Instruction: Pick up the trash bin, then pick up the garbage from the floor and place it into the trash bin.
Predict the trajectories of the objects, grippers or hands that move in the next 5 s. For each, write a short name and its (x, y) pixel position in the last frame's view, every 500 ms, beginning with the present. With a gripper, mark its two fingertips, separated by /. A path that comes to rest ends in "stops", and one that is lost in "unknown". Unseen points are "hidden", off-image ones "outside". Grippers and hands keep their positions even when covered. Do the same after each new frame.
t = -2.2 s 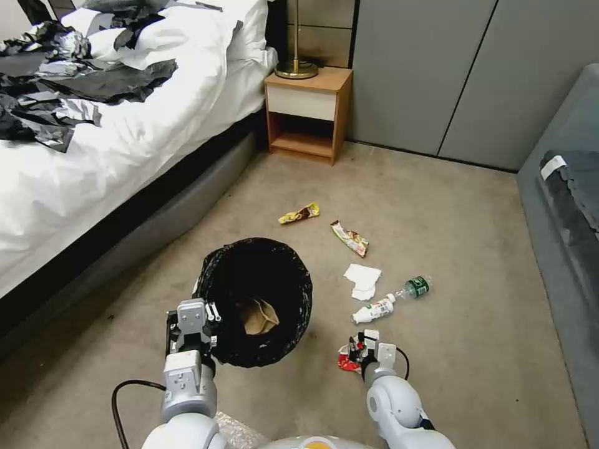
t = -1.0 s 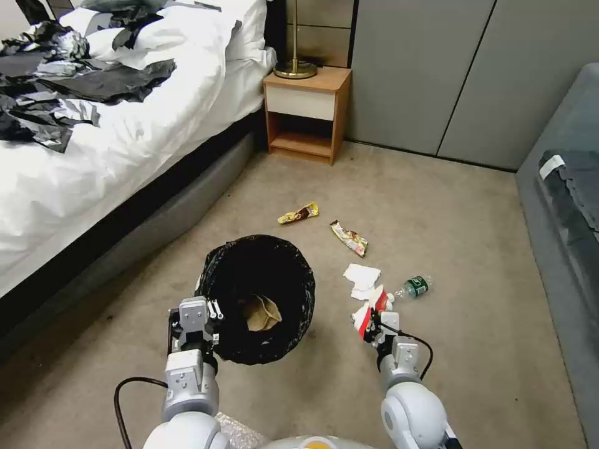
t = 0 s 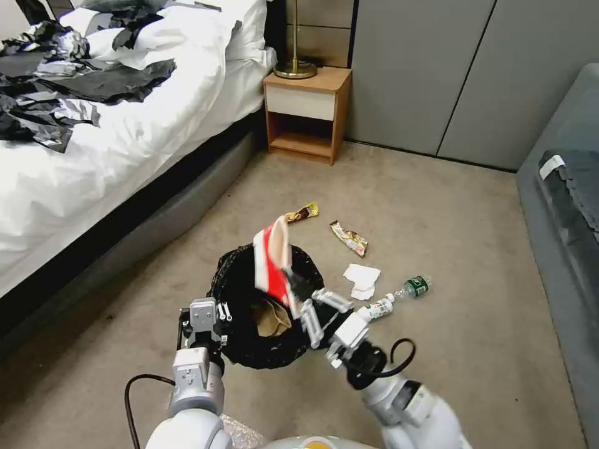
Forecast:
flattened red Coca-Cola cup: (275, 265) (276, 278) (277, 291) (278, 302) (277, 303) stops
white plastic drink bottle: (373, 311) (373, 311) (373, 311) (373, 311) (373, 311) (373, 311) (373, 311) (373, 312) (375, 330) (381, 363) (383, 369)
clear bottle with green label: (413, 289) (413, 289) (413, 289) (413, 289) (413, 289) (413, 289) (413, 289) (413, 290) (417, 306) (425, 335) (427, 340)
white paper tissue: (362, 281) (362, 281) (362, 281) (362, 281) (362, 281) (362, 281) (362, 281) (362, 282) (363, 296) (367, 323) (369, 329)
robot's right gripper: (287, 271)/(287, 271) (283, 300)/(283, 301) (298, 299)/(290, 305) (311, 283)/(280, 308) (327, 259)/(281, 292) (434, 234)/(375, 241) (430, 267)/(376, 271) (428, 277)/(376, 281) (428, 274)/(376, 278) (429, 274)/(378, 277) (436, 272)/(384, 274)

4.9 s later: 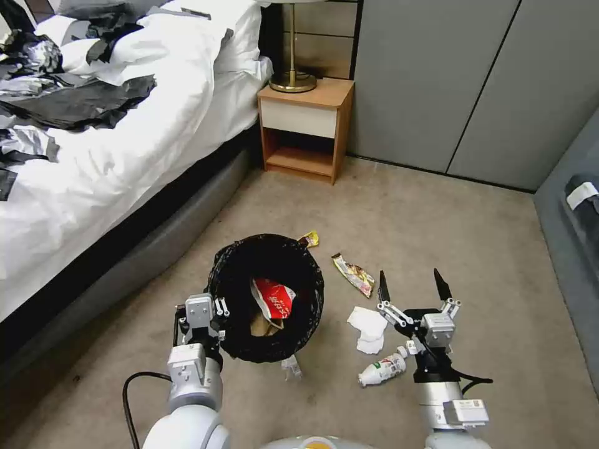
black-lined trash bin: (266, 298) (267, 298) (267, 298) (268, 298) (268, 300) (267, 302) (266, 303) (267, 304) (267, 305) (278, 312) (287, 317)
flattened red Coca-Cola cup: (273, 301) (274, 300) (275, 301) (275, 301) (274, 303) (273, 304) (272, 304) (272, 305) (272, 306) (283, 314) (292, 319)
white plastic drink bottle: (383, 369) (383, 369) (383, 369) (383, 369) (383, 369) (385, 373) (390, 375) (397, 356) (408, 320) (337, 248) (285, 300)
robot's left gripper: (212, 280)/(213, 280) (212, 280)/(213, 280) (214, 280)/(214, 280) (214, 280)/(215, 280) (214, 281)/(215, 281) (213, 282)/(214, 282) (213, 283)/(214, 283) (213, 283)/(214, 283) (214, 284)/(215, 284) (225, 289)/(226, 289) (236, 293)/(237, 293)
robot's right gripper: (434, 271)/(382, 273) (440, 296)/(391, 292) (422, 352)/(379, 343) (415, 378)/(376, 365) (416, 374)/(380, 358) (407, 380)/(372, 364) (403, 379)/(378, 368) (397, 368)/(387, 364) (409, 326)/(401, 324) (329, 244)/(319, 251) (282, 299)/(276, 305)

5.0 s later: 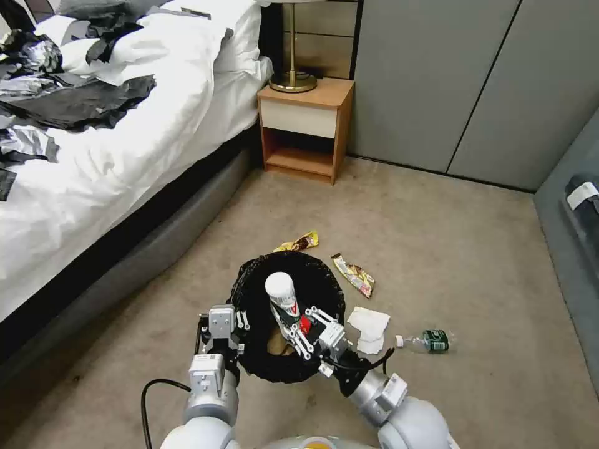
white plastic drink bottle: (285, 300) (287, 304) (274, 302) (270, 302) (263, 299) (262, 299) (260, 298) (259, 303) (257, 308) stops
robot's left gripper: (236, 293)/(237, 293) (246, 295)/(246, 295) (246, 295)/(247, 295) (241, 295)/(242, 295) (233, 292)/(234, 292) (231, 291)/(232, 291) (231, 292)/(232, 292) (230, 295)/(231, 295) (229, 300)/(230, 300) stops
robot's right gripper: (282, 299)/(276, 305) (290, 295)/(276, 307) (306, 284)/(273, 314) (347, 237)/(297, 267) (459, 240)/(398, 246) (453, 280)/(401, 290) (436, 273)/(401, 300) (405, 308)/(397, 346) (408, 307)/(400, 340) (414, 307)/(407, 338) (417, 321)/(409, 352)

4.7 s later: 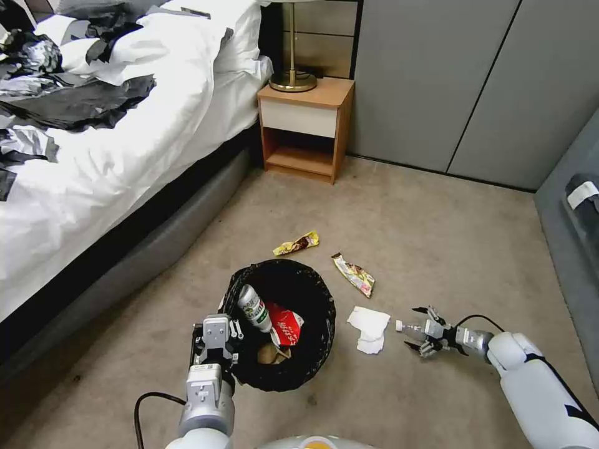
black-lined trash bin: (279, 326) (280, 325) (281, 325) (283, 326) (288, 331) (294, 330) (291, 326) (290, 325) (291, 327) (285, 325) (282, 320)
flattened red Coca-Cola cup: (284, 326) (284, 326) (285, 326) (287, 328) (292, 334) (296, 333) (293, 323) (292, 322) (293, 325) (285, 323) (283, 319)
white plastic drink bottle: (256, 309) (256, 308) (257, 308) (259, 310) (264, 314) (270, 315) (255, 315) (254, 314) (255, 317) (248, 318) (246, 316)
clear bottle with green label: (425, 334) (423, 341) (424, 343) (395, 303) (340, 257) (285, 305) (299, 311) (307, 300) (302, 306) (294, 310) (292, 305)
robot's left gripper: (227, 302)/(227, 302) (228, 300)/(228, 300) (228, 301)/(229, 301) (229, 301)/(230, 301) (237, 305)/(238, 305) (242, 304)/(243, 304) (240, 300)/(241, 300) (239, 299)/(239, 299) (239, 302)/(240, 302) (233, 300)/(234, 300) (227, 294)/(228, 294)
robot's right gripper: (413, 311)/(406, 343) (417, 327)/(409, 351) (419, 337)/(414, 347) (397, 296)/(391, 303) (324, 239)/(314, 249) (277, 292)/(269, 302) (296, 298)/(284, 311) (306, 287)/(277, 319) (321, 227)/(275, 264) (409, 229)/(353, 244) (426, 264)/(373, 276)

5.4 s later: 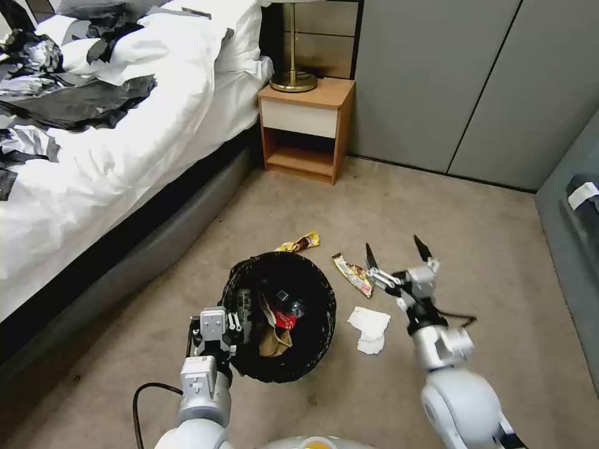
white paper tissue: (369, 329) (369, 329) (369, 329) (369, 329) (369, 329) (374, 329) (375, 323) (341, 282) (293, 289) (299, 305) (299, 305)
robot's right gripper: (414, 238)/(368, 246) (382, 303)/(350, 310) (396, 323)/(365, 331) (397, 325)/(367, 332) (390, 324)/(369, 329) (383, 330)/(378, 331) (383, 324)/(383, 324) (361, 264)/(361, 264) (293, 280)/(293, 280) (307, 298)/(307, 298) (316, 288)/(303, 301)

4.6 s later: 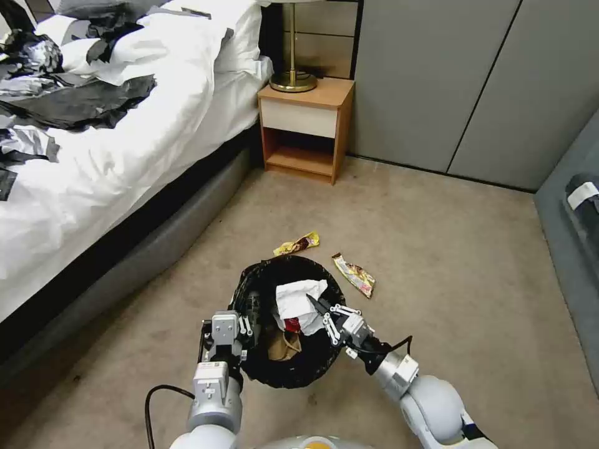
white paper tissue: (302, 305) (299, 305) (295, 304) (290, 302) stops
robot's right gripper: (309, 296)/(309, 296) (318, 286)/(302, 303) (330, 271)/(298, 305) (409, 221)/(352, 241) (435, 275)/(381, 279) (428, 268)/(375, 275) (425, 266)/(372, 275) (426, 259)/(373, 268) (419, 244)/(367, 256) (386, 273)/(350, 288) (389, 306)/(360, 321)

